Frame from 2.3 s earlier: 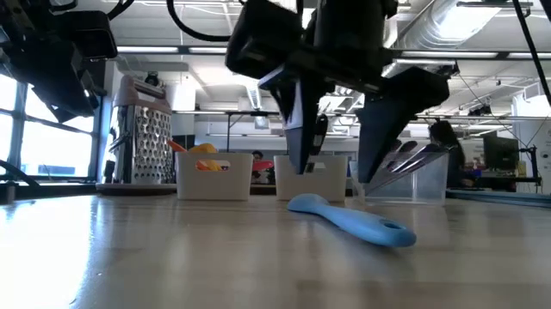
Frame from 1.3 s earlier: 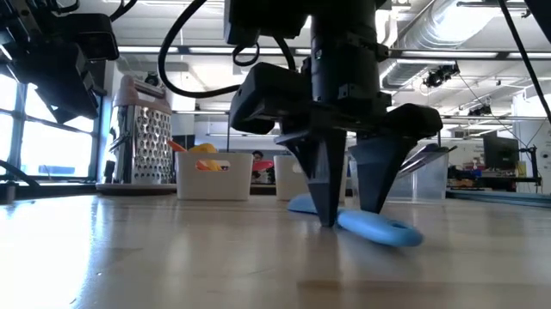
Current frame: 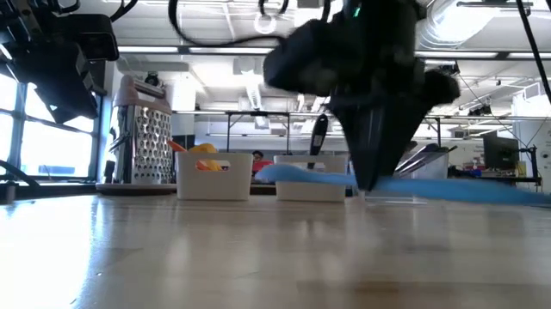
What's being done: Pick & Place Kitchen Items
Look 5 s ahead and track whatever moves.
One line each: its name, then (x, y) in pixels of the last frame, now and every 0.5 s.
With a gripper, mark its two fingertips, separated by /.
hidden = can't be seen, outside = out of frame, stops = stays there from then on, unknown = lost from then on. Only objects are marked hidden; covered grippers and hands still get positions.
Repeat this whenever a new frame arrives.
blue spatula: (400, 185) (385, 71) (360, 75) (352, 99) (344, 124) (324, 132) (331, 150) stops
robot's left gripper: (95, 117)/(95, 117) (97, 117)/(97, 116) (78, 113)/(78, 113) (70, 125)/(70, 125) (85, 126)/(85, 126) (95, 127)/(94, 127) (83, 126)/(83, 126) (72, 124)/(72, 124) (91, 92)/(91, 92) (114, 27)/(114, 27) outside
robot's right gripper: (374, 191)/(380, 190) (376, 53)/(381, 55) (353, 81)/(358, 82) (358, 100)/(363, 102) (351, 134)/(355, 135) (318, 135)/(325, 138) (318, 134)/(326, 138) (322, 101)/(329, 105) outside/(362, 4) outside outside

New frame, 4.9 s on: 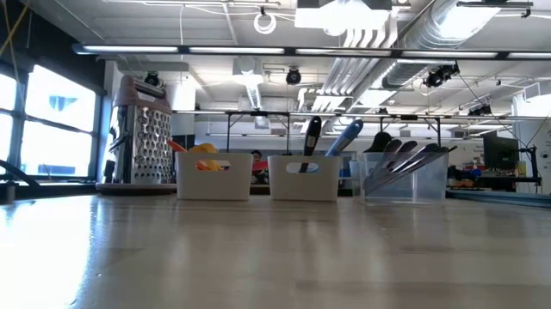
robot's left gripper: outside outside outside (109, 1)/(109, 1) outside (107, 6)/(107, 6) (110, 17)/(110, 17) (108, 31)/(108, 31) (96, 32)/(96, 32) (120, 68)/(120, 68) (128, 80)/(128, 80)
robot's right gripper: outside outside outside outside outside (503, 18)/(503, 18) (464, 54)/(464, 54) (432, 79)/(432, 79) stops

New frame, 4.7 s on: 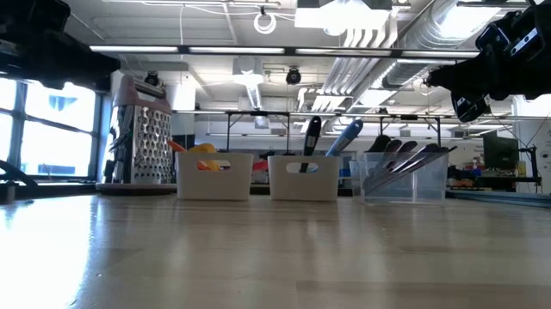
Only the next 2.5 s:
robot's left gripper: (118, 71)/(118, 71) (136, 84)/(136, 84) stops

